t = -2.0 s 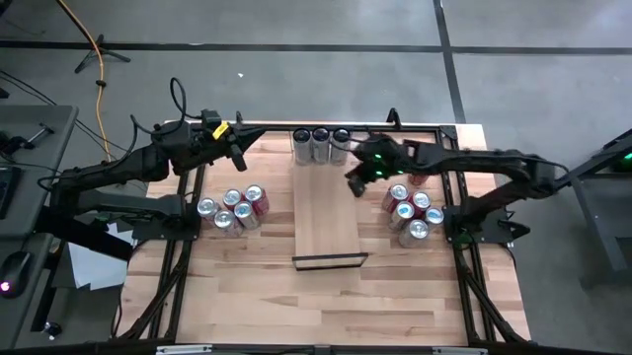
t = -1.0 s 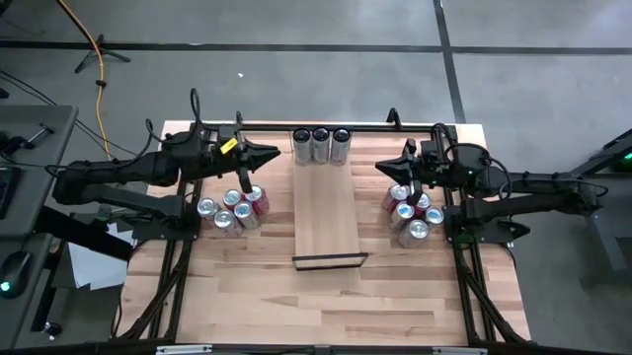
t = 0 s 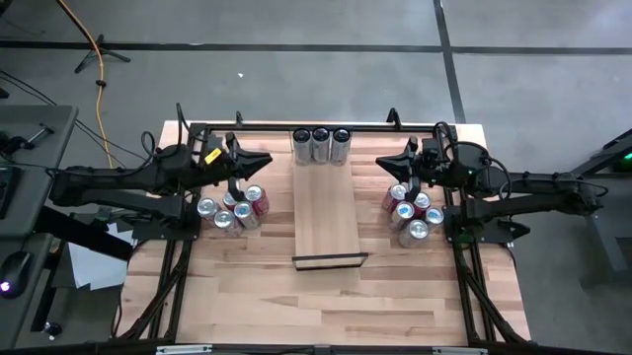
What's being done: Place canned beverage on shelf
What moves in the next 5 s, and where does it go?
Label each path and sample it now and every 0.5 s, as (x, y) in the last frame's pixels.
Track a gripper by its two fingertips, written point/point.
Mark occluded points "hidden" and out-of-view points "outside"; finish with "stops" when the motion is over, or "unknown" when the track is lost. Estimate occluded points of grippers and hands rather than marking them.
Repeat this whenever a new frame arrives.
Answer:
red soda can: (257, 200) (257, 200) (257, 200) (257, 200) (257, 200) (257, 200) (257, 200) (264, 188) (280, 181) (298, 183) (305, 186)
robot's left gripper: (271, 155)/(271, 155) (269, 147)/(271, 153) (264, 141)/(272, 160) (246, 168)/(260, 181) (247, 178)/(261, 191) (248, 186)/(261, 200) (248, 191)/(260, 205) (256, 183)/(265, 194) (275, 165)/(283, 178) (293, 172)/(298, 186) (299, 176)/(302, 191)
robot's right gripper: (376, 160)/(376, 160) (376, 161)/(376, 161) (375, 165)/(375, 165) (373, 170)/(373, 170) stops

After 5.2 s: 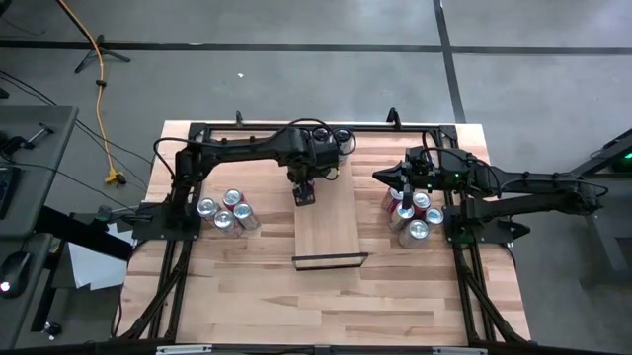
robot's left gripper: (300, 177)/(303, 191) (302, 175)/(306, 191) (303, 175)/(307, 191) (303, 175)/(307, 191) (303, 172)/(307, 194) (309, 157)/(316, 180) (302, 170)/(309, 193) (278, 170)/(285, 186) (280, 157)/(284, 174) (280, 154)/(283, 169) (279, 151)/(282, 167)
robot's right gripper: (373, 175)/(373, 175) (373, 175)/(373, 175) (373, 175)/(373, 175) (373, 175)/(373, 175) (373, 175)/(373, 175) (373, 174)/(373, 174) (373, 173)/(373, 173) (366, 167)/(366, 167) (322, 206)/(322, 206) (316, 204)/(316, 204) (312, 200)/(312, 200)

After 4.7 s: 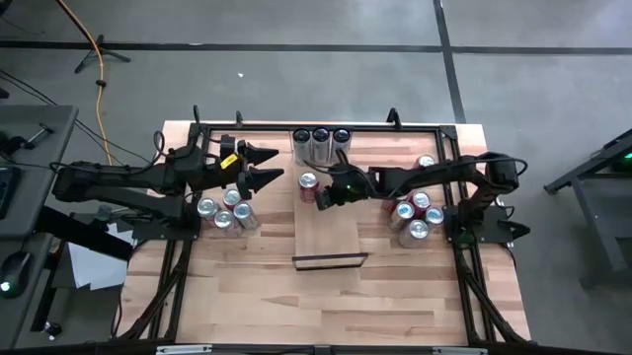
red soda can: (309, 187) (309, 187) (307, 178) (305, 170) stops
robot's right gripper: (315, 197)/(315, 197) (308, 199)/(308, 199) (310, 184)/(310, 184) (307, 182)/(307, 182) (319, 180)/(319, 180) (312, 178)/(312, 178) (310, 175)/(310, 175) (341, 183)/(341, 183) (386, 177)/(386, 177) (389, 173)/(389, 173) (387, 175)/(392, 169)

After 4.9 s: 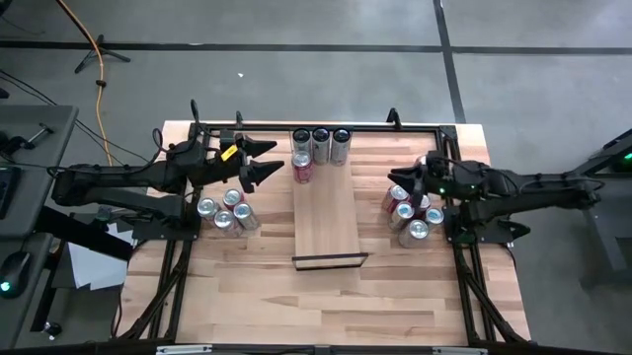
red soda can: (422, 171) (422, 171) (422, 171) (422, 171) (422, 165) (396, 169) (364, 175) (338, 181) stops
robot's right gripper: (388, 175)/(390, 171) (395, 163)/(415, 159) (413, 158)/(438, 162) (411, 163)/(435, 165) (414, 164)/(432, 163) (382, 147)/(399, 142) (337, 178)/(351, 166) (331, 183)/(344, 170) (323, 182)/(340, 167) (337, 171)/(354, 152) (354, 201)/(357, 197)

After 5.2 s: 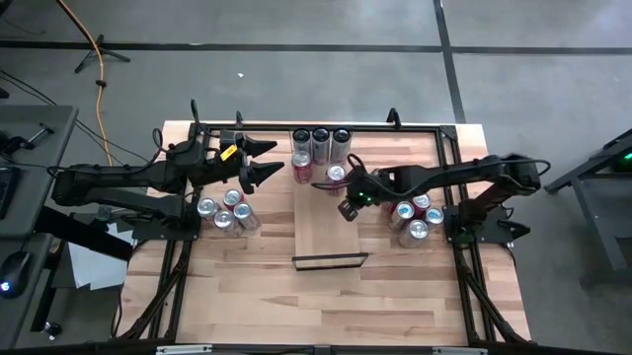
red soda can: (336, 180) (336, 180) (332, 176) (329, 172) (328, 171) (327, 169) (325, 168) (324, 168) stops
robot's right gripper: (347, 196)/(348, 195) (348, 191)/(348, 191) (337, 188)/(337, 188) (329, 185)/(329, 185) (338, 184)/(338, 184) (329, 183)/(329, 183) (330, 184)/(330, 184) (337, 168)/(337, 168) (335, 166)/(335, 166) (373, 164)/(373, 164) (394, 160)/(394, 160)

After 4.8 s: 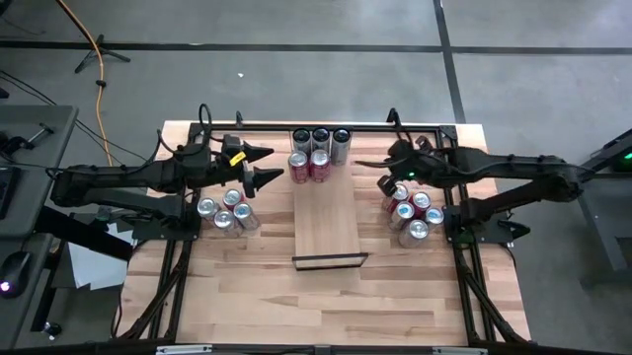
red soda can: (395, 198) (395, 198) (395, 198) (395, 198) (395, 198) (395, 198) (395, 198) (395, 198) (395, 198) (387, 196) (373, 192)
robot's left gripper: (274, 151)/(282, 168) (273, 151)/(281, 168) (230, 161)/(250, 165) (219, 187)/(240, 191) (240, 171)/(259, 178) (276, 148)/(280, 166) (264, 147)/(265, 160) stops
robot's right gripper: (386, 161)/(386, 161) (398, 163)/(398, 163) (387, 168)/(387, 168) (383, 171)/(383, 171) (382, 169)/(382, 169) (386, 152)/(386, 152) (381, 165)/(390, 153) (396, 182)/(417, 170) (388, 198)/(409, 185) (387, 204)/(405, 188) (390, 200)/(404, 188)

